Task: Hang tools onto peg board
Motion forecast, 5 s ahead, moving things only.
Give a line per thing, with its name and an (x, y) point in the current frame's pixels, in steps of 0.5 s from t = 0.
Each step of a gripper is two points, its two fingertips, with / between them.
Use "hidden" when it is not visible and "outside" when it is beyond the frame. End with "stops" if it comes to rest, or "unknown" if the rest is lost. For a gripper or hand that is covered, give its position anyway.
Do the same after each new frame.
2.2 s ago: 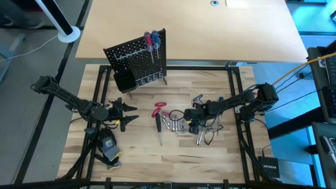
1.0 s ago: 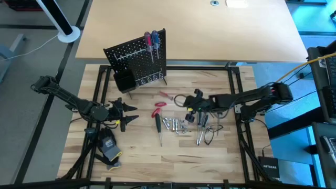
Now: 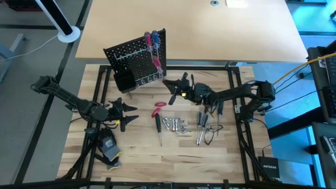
red-handled screwdriver: (159, 67) (150, 60) (143, 54) (142, 52) (142, 50) (142, 48) (141, 46) (141, 45) (141, 49) stops
robot's right gripper: (162, 80)/(163, 80) (152, 74)/(152, 74) (146, 68)/(146, 67) (147, 63)/(147, 63) (147, 62)/(148, 62) (142, 64)/(142, 63) (144, 60)/(144, 60) (145, 60)/(146, 59) (145, 62)/(146, 62) (145, 64)/(148, 61) (147, 67)/(152, 62)

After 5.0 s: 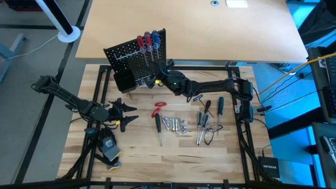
robot's left gripper: (137, 109)/(138, 116) (137, 109)/(138, 116) (137, 109)/(139, 116) (137, 109)/(139, 116) (137, 109)/(139, 116) (137, 109)/(139, 116) (136, 116)/(137, 122) (136, 122)/(138, 128) stops
robot's right gripper: (147, 67)/(152, 62) (147, 71)/(151, 66) (148, 66)/(149, 64) (148, 74)/(149, 72) (164, 95)/(165, 92) (166, 127)/(167, 120) (165, 140)/(168, 133) (185, 139)/(188, 133) (202, 131)/(205, 125) (198, 136)/(203, 133) (195, 135)/(200, 132)

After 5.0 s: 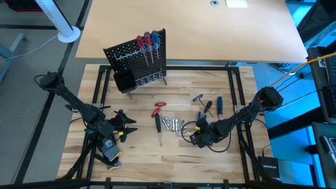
gray-blue screwdriver: (203, 129) (204, 128) (204, 128) (204, 128) (201, 125) (197, 121) (182, 117) (160, 104) (148, 86) (140, 68) (135, 53)
gray-green screwdriver: (198, 126) (197, 125) (197, 125) (197, 125) (195, 126) (192, 127) stops
small black screwdriver: (206, 110) (206, 110) (206, 110) (206, 110) (198, 106) (187, 102) (182, 100) (182, 100) hidden hidden (182, 100)
robot's right gripper: (195, 135)/(200, 132) (199, 134)/(204, 131) (200, 135)/(205, 132) (200, 135)/(205, 132) (202, 133)/(203, 133) (204, 128)/(204, 128) (190, 124)/(190, 124) (164, 110)/(164, 110) (149, 93)/(149, 93) (141, 72)/(141, 72) (137, 60)/(137, 59)

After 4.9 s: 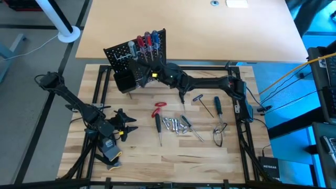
robot's right gripper: (136, 62)/(136, 61) (138, 58)/(138, 58) (137, 58)/(138, 58) (137, 58)/(138, 57) (138, 57)/(139, 57) (139, 57)/(140, 56) (138, 59)/(139, 58) (136, 63)/(140, 60) (139, 67)/(144, 63) (147, 101)/(150, 95) (161, 136)/(164, 128)

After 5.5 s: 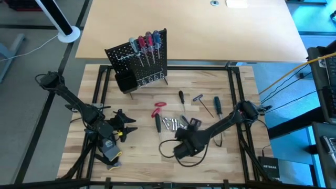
gray-green screwdriver: (191, 128) (191, 128) (191, 128) (190, 128) (189, 125) (180, 121) (184, 134) (199, 151) (200, 146) (198, 138) (198, 132)
small metal socket: (185, 128) (185, 128) (185, 128) (186, 128) (186, 129) hidden hidden (188, 143) (188, 140) (188, 129) (191, 121)
metal socket: hidden hidden (185, 131) (185, 131) (185, 131) hidden hidden (192, 145) (196, 138) (198, 133) (201, 128)
robot's right gripper: (187, 134)/(189, 128) (197, 138)/(200, 134) (195, 137)/(198, 133) (196, 134)/(198, 133) (198, 132)/(198, 131) (188, 128)/(188, 127) (185, 138)/(186, 138) (211, 153)/(211, 152) (210, 146)/(210, 145) (206, 140)/(206, 139) (207, 137)/(207, 136)

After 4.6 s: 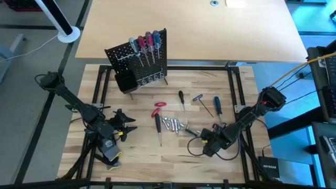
gray-green screwdriver: (198, 136) (198, 131) (192, 129) (189, 125) (189, 121) (193, 120) (184, 119) (186, 117) (185, 115) (181, 123) (182, 135)
small metal socket: (188, 126) (192, 120) (192, 119) (192, 119) (192, 119) (192, 119) (192, 119) (192, 119) (192, 119) hidden (192, 119)
metal socket: (198, 132) (201, 127) (204, 123) hidden hidden hidden hidden hidden hidden hidden (185, 141)
robot's right gripper: (206, 139)/(206, 138) (207, 137)/(207, 136) (199, 136)/(200, 135) (197, 133)/(197, 133) (197, 129)/(197, 128) (200, 126)/(201, 126) (192, 126)/(192, 125) (190, 124)/(190, 124) (194, 121)/(195, 120) (187, 121)/(188, 121) (191, 142)/(191, 142)

